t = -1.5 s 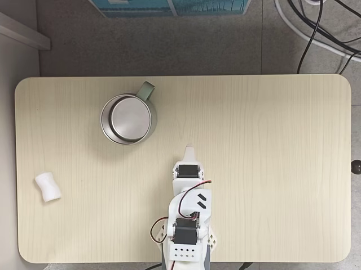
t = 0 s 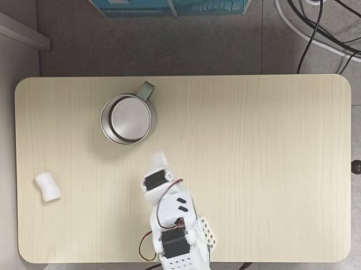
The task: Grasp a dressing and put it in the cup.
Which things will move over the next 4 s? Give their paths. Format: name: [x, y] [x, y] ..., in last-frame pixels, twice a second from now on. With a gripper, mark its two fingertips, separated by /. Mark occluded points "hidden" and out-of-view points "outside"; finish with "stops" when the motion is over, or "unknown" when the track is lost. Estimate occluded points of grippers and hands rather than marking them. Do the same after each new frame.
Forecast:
white gauze dressing roll: [48, 187] [48, 187] [48, 187] [48, 187] [58, 175] [71, 158] [124, 130] [135, 125] [136, 119]
white robot gripper: [158, 154]/[161, 152] [115, 163]/[127, 163] [73, 172]/[94, 173] [30, 182]/[60, 183] [48, 173]/[67, 174] [61, 155]/[78, 158] [113, 124]/[130, 126] [125, 120]/[140, 121] [114, 108]/[141, 121]

